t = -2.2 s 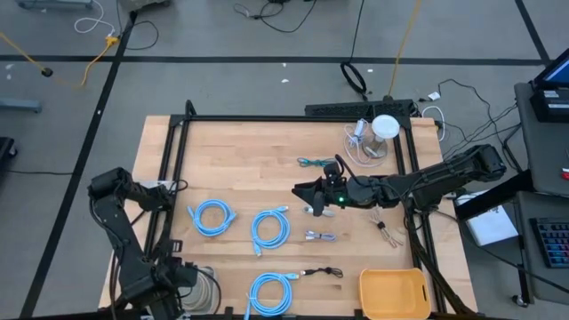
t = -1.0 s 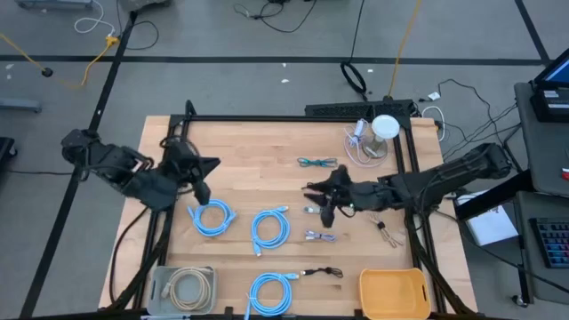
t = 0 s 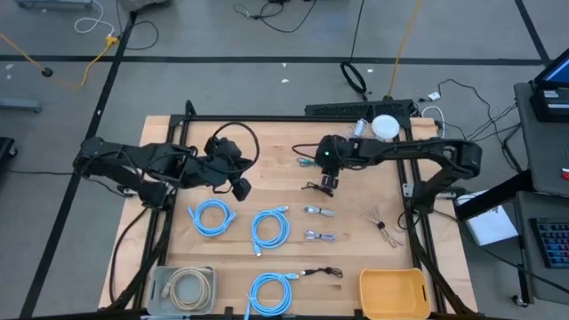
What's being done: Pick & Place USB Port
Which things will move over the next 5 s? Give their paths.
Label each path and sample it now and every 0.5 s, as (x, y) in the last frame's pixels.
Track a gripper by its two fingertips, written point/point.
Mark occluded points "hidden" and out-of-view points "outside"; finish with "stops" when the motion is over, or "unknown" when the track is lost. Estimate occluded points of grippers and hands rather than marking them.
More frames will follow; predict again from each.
teal bundled USB cable: (317, 163) (317, 163) (319, 164) (320, 170) (327, 179) (364, 214) (384, 255) (394, 279) (397, 291) (393, 299) (391, 299)
robot's left gripper: (253, 161)/(254, 163) (250, 164)/(251, 165) (250, 165)/(251, 166) (249, 167)/(250, 168) (245, 165)/(246, 166) (245, 165)/(246, 166) (246, 169)/(246, 170) (244, 176)/(244, 177) (241, 186)/(242, 188) stops
robot's right gripper: (320, 167)/(322, 160) (314, 168)/(315, 162) (315, 166)/(317, 160) (316, 168)/(316, 167) (317, 177)/(318, 176) (366, 211)/(366, 210) (384, 255)/(384, 254) (387, 283)/(387, 281) (398, 288)/(398, 286) (394, 301)/(396, 293) (387, 252)/(392, 245)

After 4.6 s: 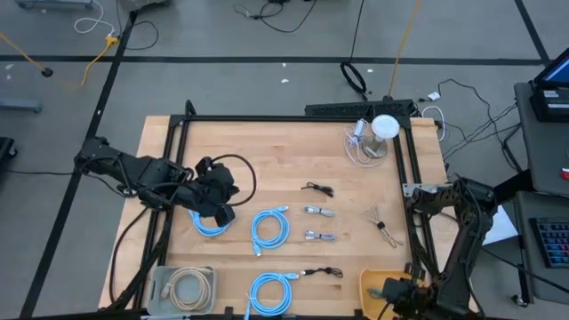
beige bundled USB cable: (384, 228) (384, 228) hidden hidden hidden hidden hidden hidden hidden (390, 294) (389, 293)
robot's left gripper: (240, 189)/(240, 191) (240, 186)/(241, 187) (236, 192)/(237, 193) (233, 200)/(234, 202) (232, 203)/(233, 205) (232, 203)/(232, 205) (232, 204)/(232, 206) (232, 205)/(232, 206) (230, 206)/(231, 207) stops
robot's right gripper: (394, 300)/(397, 292) (380, 246)/(386, 240) (386, 220)/(396, 213) (385, 228)/(396, 223) (376, 231)/(387, 226) (370, 237)/(379, 230) (374, 237)/(375, 236) (382, 241)/(382, 241) (398, 284)/(398, 283) (401, 296)/(401, 296) (397, 299)/(400, 290)

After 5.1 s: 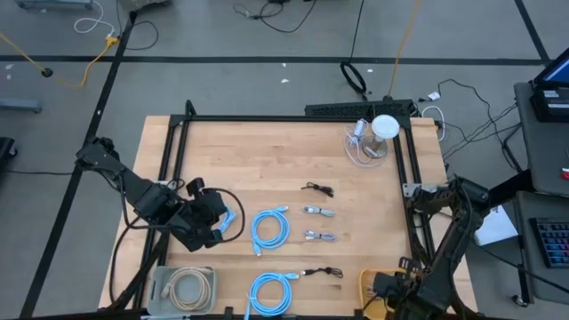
blue coiled cable: (212, 218) (212, 218) (212, 218) (212, 218) (212, 218) (212, 218) (212, 218) (209, 220) (206, 224) (204, 228) (224, 236)
robot's left gripper: (228, 210)/(228, 211) (229, 211)/(229, 213) (237, 208)/(237, 210) (246, 198)/(251, 203) (214, 216)/(213, 226) (213, 223)/(212, 234) (211, 226)/(210, 237) (208, 234)/(208, 236) (205, 230)/(205, 231) (226, 224)/(228, 224) (242, 237)/(244, 237)
robot's right gripper: (395, 295)/(397, 286) (340, 236)/(345, 230) (321, 201)/(325, 194) (309, 199)/(314, 190) (308, 183)/(314, 174) (307, 178)/(313, 169) (307, 179)/(313, 170) (307, 179)/(313, 170) (307, 179)/(312, 170) (306, 181)/(311, 172) (307, 195)/(311, 185)

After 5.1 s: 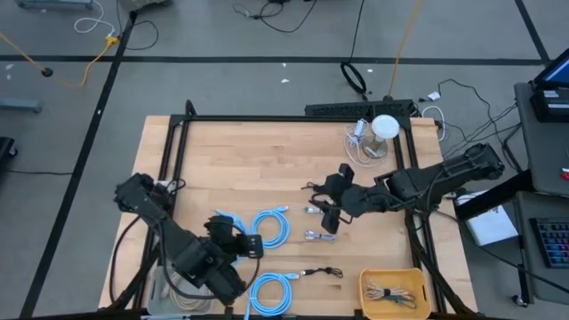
blue coiled cable: (228, 238) (246, 213) (246, 195) (245, 177) (250, 171) (259, 174) (265, 177) (266, 180) (264, 189) (271, 224) (269, 222)
robot's left gripper: (246, 236)/(248, 236) (263, 205)/(265, 204) (262, 181)/(264, 181) (260, 171)/(262, 171) (268, 170)/(270, 171) (274, 182)/(275, 183) (281, 188)/(282, 189) (283, 190)/(284, 191) (276, 183)/(283, 190) (220, 170)/(224, 177) (234, 191)/(235, 196)
robot's right gripper: (308, 199)/(312, 189) (304, 202)/(308, 193) (285, 184)/(288, 181) (268, 192)/(271, 186) (267, 191)/(273, 182) (269, 202)/(275, 190) (268, 202)/(271, 191) (269, 198)/(270, 196) (268, 207)/(269, 205) (291, 239)/(289, 238) (298, 235)/(296, 234)

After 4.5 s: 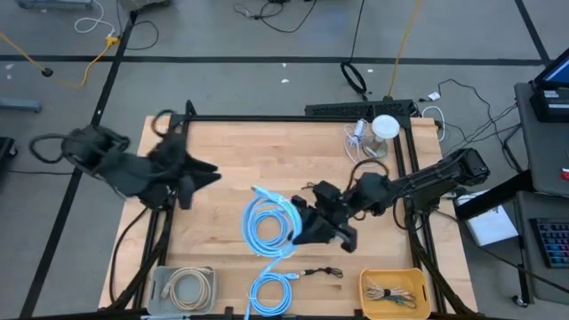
blue coiled cable: (271, 224) (269, 222) (267, 219) (265, 217) (251, 218) (235, 234) (232, 242) (232, 240) (235, 250) (243, 263) (243, 263)
robot's left gripper: (220, 170)/(224, 177) (234, 191)/(235, 196) (241, 197)/(233, 201) (255, 204)/(248, 207) (248, 209)/(246, 209) (211, 232)/(210, 232) (220, 236)/(219, 237) (221, 234)/(221, 235) (220, 239)/(220, 240) (177, 255)/(172, 262) (170, 224)/(169, 226)
robot's right gripper: (291, 239)/(289, 238) (298, 235)/(296, 234) (292, 237)/(289, 236) (283, 230)/(282, 229) (278, 221)/(273, 215) (272, 210)/(269, 201) (260, 215)/(253, 211) (260, 227)/(255, 224) (252, 235)/(251, 234) (262, 248)/(262, 247) (264, 244)/(263, 243)

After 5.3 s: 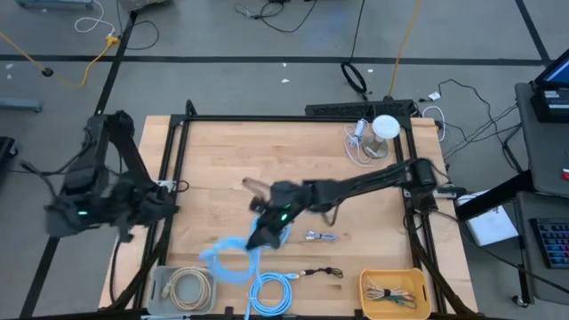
blue coiled cable: (231, 260) (236, 270) (236, 270) (228, 277) (205, 289) (187, 292) (186, 292) (183, 290) (184, 290) (186, 290) (188, 291)
robot's left gripper: (182, 212)/(181, 213) (202, 238)/(203, 241) (229, 255)/(228, 266) (233, 260)/(233, 262) (203, 274)/(203, 276) (178, 283)/(179, 284) (178, 279)/(179, 280) (175, 276)/(176, 277) (171, 272)/(172, 273) (173, 269)/(178, 276) (184, 271)/(189, 278)
robot's right gripper: (247, 249)/(247, 248) (246, 261)/(246, 259) (247, 258)/(247, 257) (247, 259)/(247, 257) (249, 259)/(246, 249) (257, 260)/(254, 249) stops

